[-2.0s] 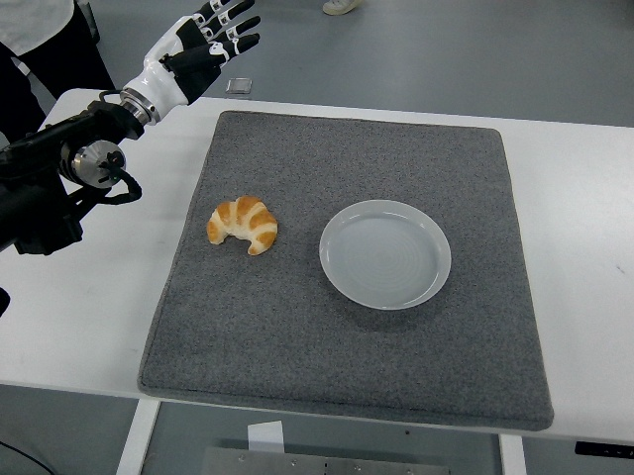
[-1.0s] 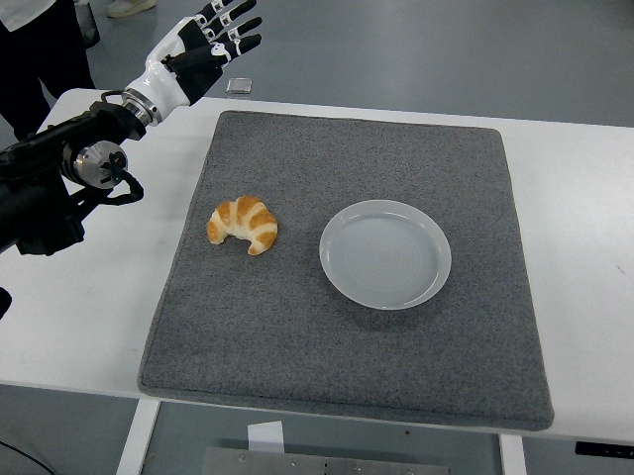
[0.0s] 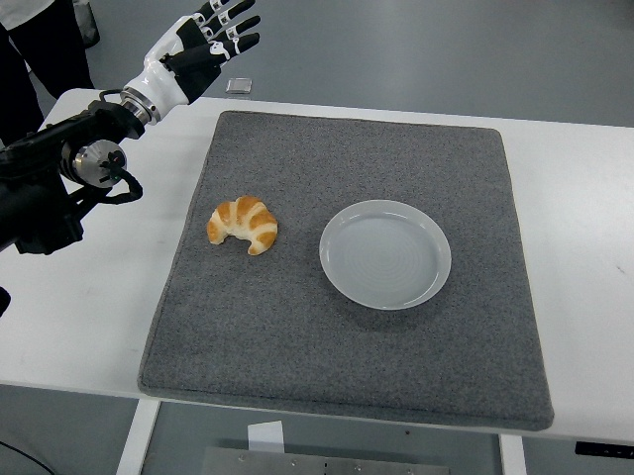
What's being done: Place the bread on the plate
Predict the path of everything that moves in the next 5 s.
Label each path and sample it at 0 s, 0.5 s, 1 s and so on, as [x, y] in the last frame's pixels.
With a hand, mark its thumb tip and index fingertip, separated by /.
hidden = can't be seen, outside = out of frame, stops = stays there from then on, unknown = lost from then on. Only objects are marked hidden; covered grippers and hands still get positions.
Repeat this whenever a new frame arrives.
croissant bread: [243, 224] [243, 224] [243, 224] [243, 224] [243, 224] [243, 224] [243, 223] [245, 222] [247, 221] [249, 205] [249, 188]
five-fingered robot hand: [259, 37]/[223, 0] outside [293, 130]/[341, 46] [235, 218]/[291, 154] [236, 240]/[284, 174] [247, 245]/[290, 179] [245, 242]/[282, 176] [251, 242]/[283, 182] [255, 241]/[280, 191] [255, 223]/[277, 197] [257, 206]/[276, 178]

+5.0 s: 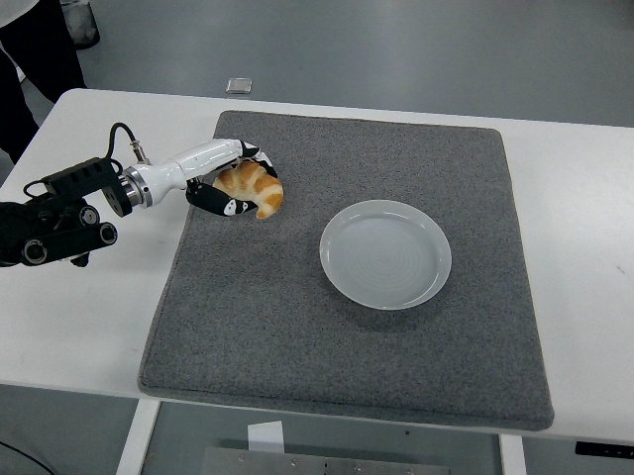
croissant bread: [249, 188] [167, 55] hidden [410, 55] [376, 162] [363, 225] [359, 250] [358, 254] [364, 254] [369, 249] [367, 250]
five-fingered robot hand: [257, 206]/[276, 178] [174, 63]/[195, 52] outside [411, 81]/[454, 49] [379, 179]/[418, 157] [366, 240]/[402, 221] [361, 265]/[395, 245] [362, 268]/[393, 248] [369, 268]/[398, 247] [374, 263]/[405, 238] [373, 268]/[410, 228]

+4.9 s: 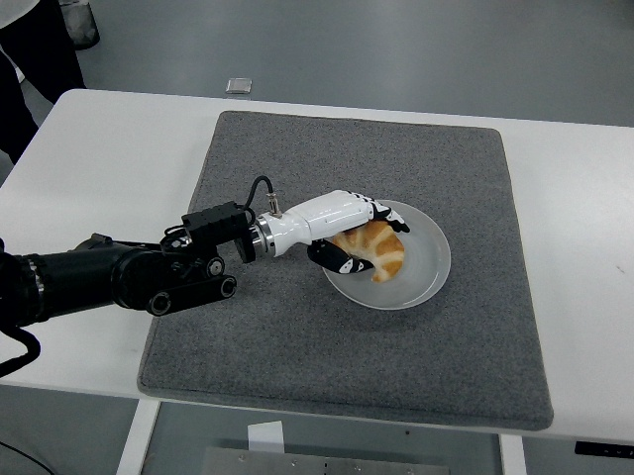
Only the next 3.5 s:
five-fingered robot hand: [373, 266]/[409, 231] [371, 272]/[412, 217] [382, 220]/[415, 142] [367, 105]/[367, 43] [310, 19]/[286, 0] [251, 3]/[223, 0] [238, 12]/[206, 0] [257, 24]/[220, 0]

